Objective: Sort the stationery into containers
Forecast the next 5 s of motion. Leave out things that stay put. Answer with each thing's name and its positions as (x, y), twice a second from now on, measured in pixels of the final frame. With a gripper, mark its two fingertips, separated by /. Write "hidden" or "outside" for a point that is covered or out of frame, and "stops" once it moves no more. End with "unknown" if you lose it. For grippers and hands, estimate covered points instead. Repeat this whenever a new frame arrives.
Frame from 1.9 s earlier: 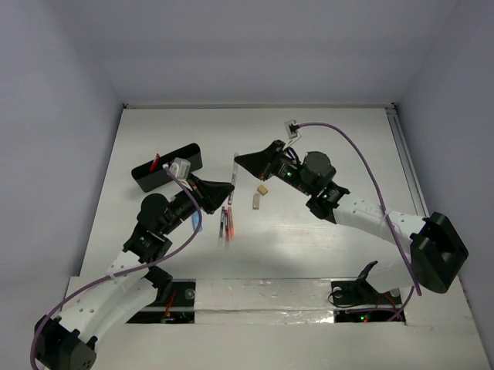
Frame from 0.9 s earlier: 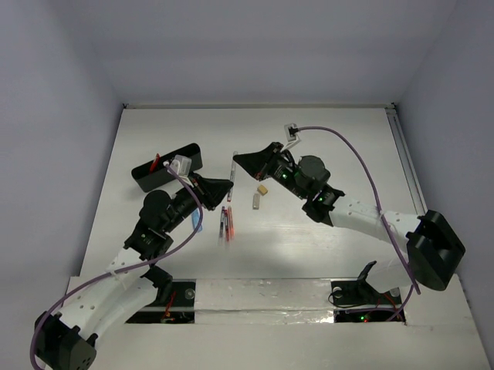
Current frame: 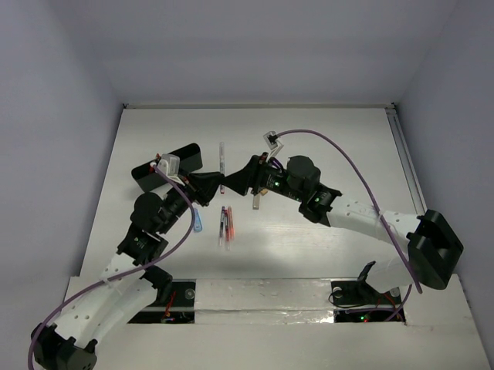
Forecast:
white pen: (222, 168) (218, 174) (216, 179) (205, 164) (167, 146) (149, 154) (151, 154) (152, 157) (149, 167) (145, 177) (145, 177)
robot's left gripper: (220, 172)/(222, 173) (215, 178)/(218, 179) (214, 183)/(216, 184) (188, 176)/(209, 181) (134, 178)/(161, 175) (137, 181)/(164, 178) (139, 182)/(165, 178) (139, 181)/(165, 178) (139, 182)/(164, 179) (140, 182)/(161, 180) (150, 178)/(153, 178)
robot's right gripper: (221, 178)/(230, 175) (220, 178)/(228, 174) (211, 178)/(212, 177) (200, 165)/(201, 165) (161, 145)/(162, 145) (142, 150)/(144, 150) (149, 148)/(150, 147) (149, 155)/(151, 154) (142, 165)/(154, 158) (142, 166)/(157, 156) (203, 188)/(203, 188)

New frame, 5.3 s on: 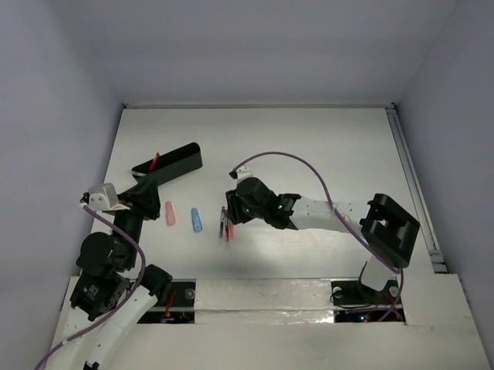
orange highlighter pen: (231, 223) (231, 223) (234, 221) (241, 217) (234, 202) (201, 169) (151, 143) (149, 144) (150, 154) (151, 155) (154, 158)
robot's right gripper: (228, 213)/(235, 210) (233, 222)/(239, 219) (233, 218)/(237, 216) (238, 210)/(244, 208) (243, 204)/(243, 203) (192, 150)/(192, 150) (146, 129)/(146, 129) (148, 131)/(149, 131) (148, 146)/(148, 146) (148, 145)/(149, 145) (154, 147)/(154, 147)

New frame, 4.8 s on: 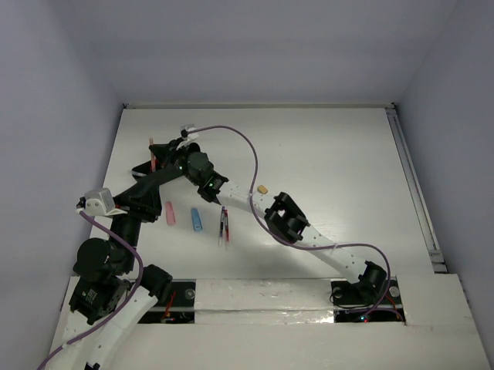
orange highlighter pen: (153, 155) (155, 163) (156, 167) (156, 168) (156, 168) (156, 168) (156, 168) (156, 168) (156, 168) hidden (156, 168)
dark purple pen with clear cap: (222, 226) (222, 226) (222, 226) (222, 226) (222, 226) (222, 226) (221, 225) (219, 222) (206, 188) (159, 153) hidden
robot's left gripper: (144, 179)/(156, 178) (144, 179)/(157, 178) (149, 178)/(156, 178) (204, 183)/(205, 183) (221, 207)/(222, 207) (218, 213)/(222, 213) (219, 216)/(223, 215) (221, 208)/(224, 208) (210, 165)/(212, 164) (134, 141)/(136, 139) (118, 142)/(120, 140)
robot's right gripper: (152, 145)/(152, 145) (147, 152)/(155, 149) (146, 157)/(161, 147) (225, 171)/(225, 171) (262, 216)/(262, 216) (257, 223)/(260, 222) (252, 224)/(256, 223) (247, 224)/(252, 222) stops

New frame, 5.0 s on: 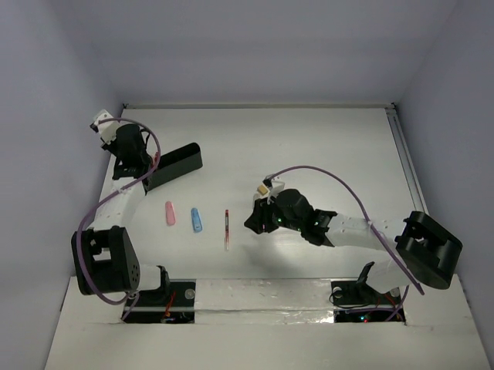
dark purple pen with clear cap: hidden hidden hidden hidden hidden hidden hidden (123, 166) (123, 163) (110, 133) (131, 157)
robot's left gripper: (118, 142)/(120, 140) (117, 143)/(120, 141) (118, 149)/(122, 145) (116, 142)/(128, 132) (103, 130)/(107, 126) (117, 162)/(129, 151) (123, 166)/(131, 159) (123, 164)/(126, 162) (113, 155)/(115, 153) (104, 133)/(107, 131) (129, 155)/(132, 153)
robot's right gripper: (244, 223)/(252, 219) (243, 224)/(252, 221) (242, 227)/(250, 223) (234, 221)/(243, 217) (238, 222)/(243, 219) stops

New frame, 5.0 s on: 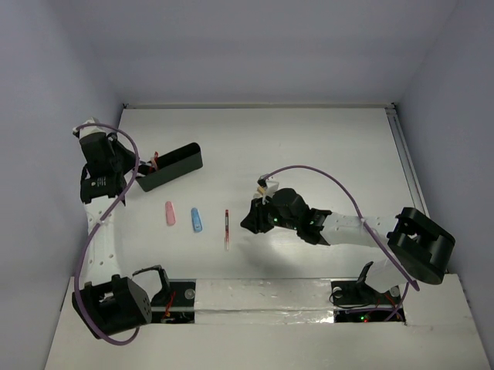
dark purple pen with clear cap: (131, 157) (134, 163) (142, 172) (144, 175) (144, 175) (144, 175) (144, 175) (144, 175) hidden hidden hidden
red pen with clear cap: (227, 230) (227, 230) (227, 230) (227, 230) (227, 230) (227, 230) (227, 227) (215, 176) hidden hidden hidden
robot's left gripper: (129, 155)/(132, 153) (126, 158)/(129, 156) (120, 165)/(133, 155) (167, 149)/(169, 148) (228, 215)/(236, 216) (225, 215)/(233, 215) (226, 213)/(230, 213) (211, 159)/(214, 159) (126, 136)/(128, 134) (115, 140)/(117, 138) (116, 141)/(118, 139)
robot's right gripper: (240, 224)/(245, 221) (240, 224)/(245, 221) (240, 224)/(246, 221) (251, 211)/(251, 211) (288, 194)/(292, 193) (282, 202)/(289, 201) (283, 202)/(288, 200) (282, 201)/(288, 200) (284, 202)/(290, 201) (283, 204)/(288, 203) (280, 204)/(286, 203)

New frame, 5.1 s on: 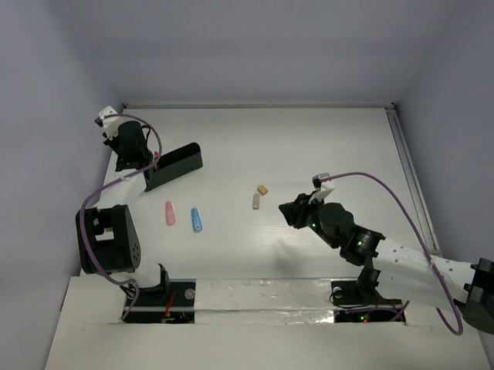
blue correction tape: (196, 220) (196, 220) (196, 220) (196, 220) (196, 220) (196, 220) (195, 220) (195, 221) (199, 220) (201, 206) (174, 137)
robot's left gripper: (116, 141)/(118, 140) (116, 142)/(118, 140) (123, 143)/(126, 141) (124, 146)/(129, 142) (130, 127)/(137, 122) (148, 154)/(150, 153) (162, 172)/(168, 171) (157, 175)/(166, 174) stops
robot's right gripper: (280, 204)/(286, 203) (279, 203)/(285, 202) (279, 203)/(285, 202) (279, 203)/(285, 202) (276, 206)/(276, 206) (247, 204)/(247, 204) (194, 207)/(205, 202) (190, 216)/(198, 210) (196, 215)/(200, 212) (199, 203)/(204, 200) (169, 129)/(173, 128)

